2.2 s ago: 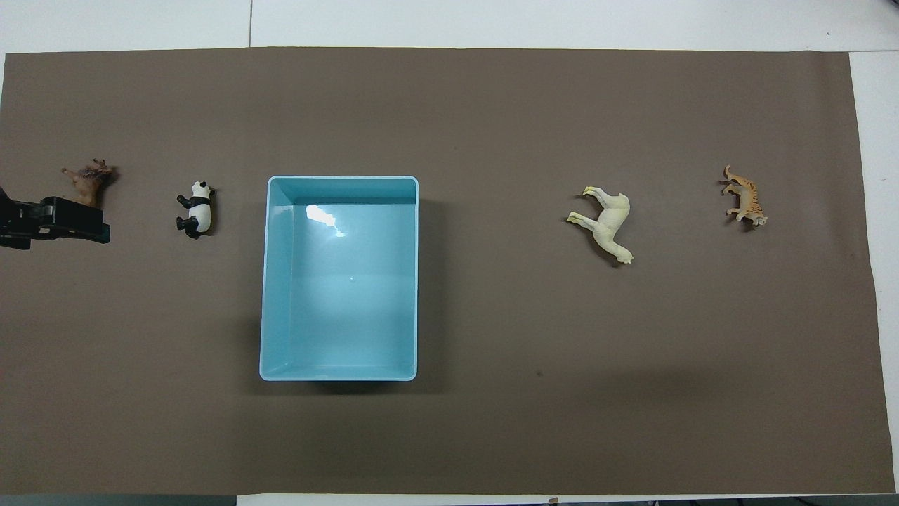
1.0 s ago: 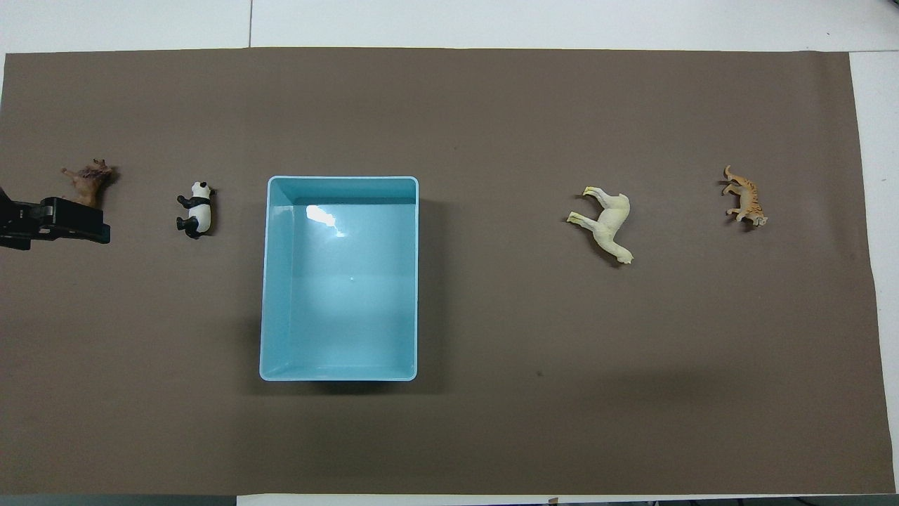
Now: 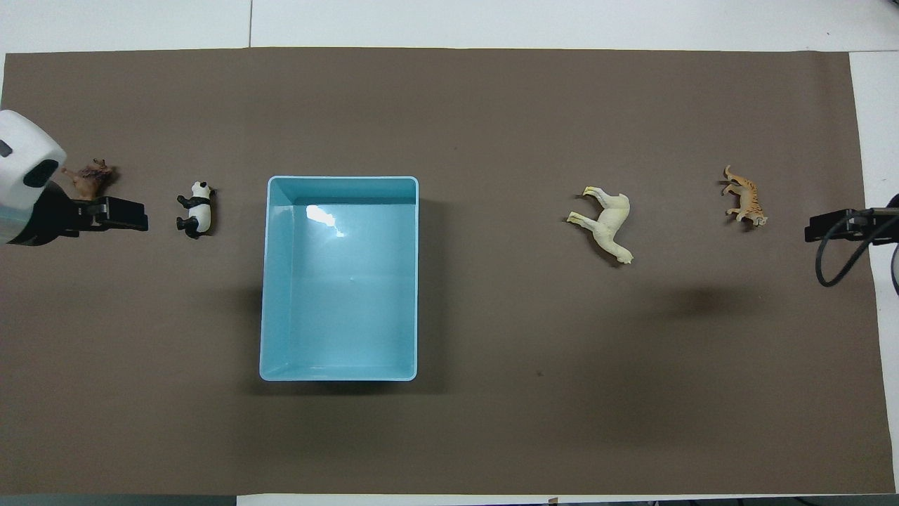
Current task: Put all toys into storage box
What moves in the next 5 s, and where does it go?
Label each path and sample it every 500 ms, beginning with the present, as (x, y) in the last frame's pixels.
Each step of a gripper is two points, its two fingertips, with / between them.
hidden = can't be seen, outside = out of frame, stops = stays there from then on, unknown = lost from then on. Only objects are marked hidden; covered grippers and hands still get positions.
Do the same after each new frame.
black and white toy panda: (197, 209) (197, 209) (197, 209) (198, 205) (199, 195) (201, 185) (259, 216) (377, 291) (379, 297) (379, 297) hidden
orange striped toy tiger: (744, 198) (744, 198) (744, 198) (744, 197) (742, 195) (740, 192) (754, 184) (783, 169) (588, 175) (437, 190) hidden
robot's left gripper: (136, 220)/(69, 227) (190, 223)/(138, 229) (199, 224)/(149, 230) (208, 223)/(158, 228) (210, 218)/(174, 223) (199, 212)/(170, 217) (301, 203)/(269, 216) (342, 224)/(286, 247) (186, 179)/(124, 190) (68, 168)/(6, 169) (91, 165)/(35, 163)
robot's right gripper: (877, 239)/(812, 236) (837, 219)/(782, 216) (796, 207)/(746, 208) (782, 195)/(732, 201) (770, 197)/(725, 205) (750, 199)/(733, 202) (765, 186)/(747, 189) (791, 174)/(768, 174) (603, 185)/(580, 179) (414, 231)/(394, 225) (369, 261)/(341, 252)

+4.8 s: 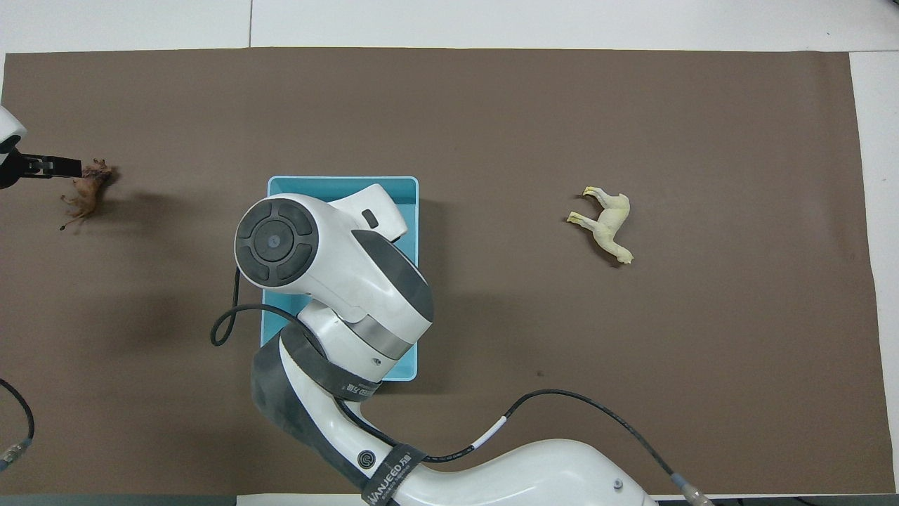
brown toy lion: (87, 191) (87, 191) (87, 192) (85, 194) (83, 195) (78, 197) (81, 189) (133, 182) (288, 247) (327, 293) hidden
cream toy llama: (605, 224) (605, 224) (605, 224) (605, 224) (605, 224) (605, 224) (611, 222) (628, 214) (654, 206) (613, 208) hidden
robot's left gripper: (73, 169)/(14, 168) (96, 167)/(41, 165) (105, 171)/(52, 167) (107, 173)/(54, 169) (114, 175)/(62, 171) (107, 175)/(63, 172) (91, 164)/(56, 163) (169, 153)/(129, 162) (332, 192)/(278, 210) (225, 162)/(159, 180) (42, 192)/outside
robot's right gripper: (371, 254)/(351, 249) (395, 263)/(346, 244) (544, 193)/(493, 161) (638, 173)/(591, 144) (645, 203)/(595, 193) (640, 207)/(592, 198) (631, 220)/(592, 217) (640, 206)/(617, 203) (674, 196)/(645, 192) (633, 201)/(605, 195) (451, 213)/(424, 203)

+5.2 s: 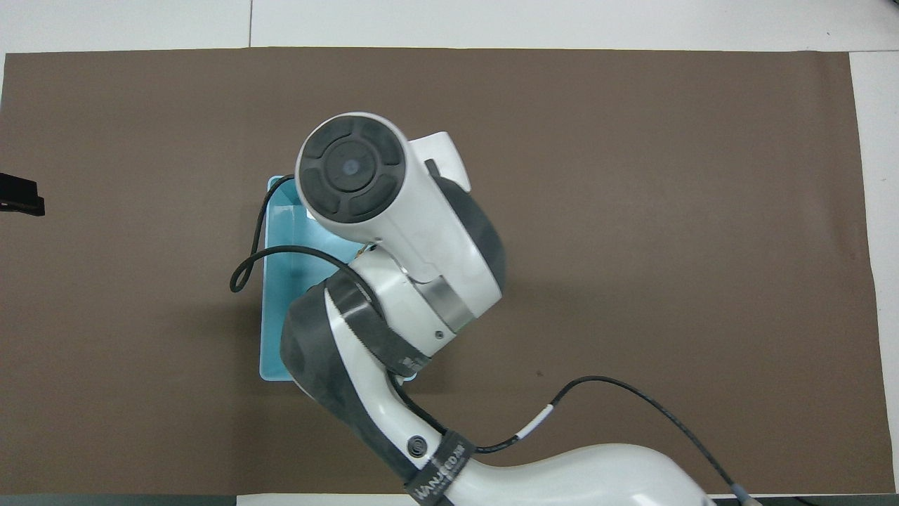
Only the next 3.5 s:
robot's left gripper: (33, 205)/outside (56, 219)/outside (68, 219)/outside (93, 221)/(15, 225) (100, 218)/(23, 223) (110, 222)/(36, 228) (113, 233)/(40, 238) (112, 233)/(38, 239)
robot's right gripper: (405, 219)/(379, 209) (364, 244)/(321, 231) (458, 203)/(399, 171) (726, 132)/(663, 97) outside/(852, 144) outside outside outside

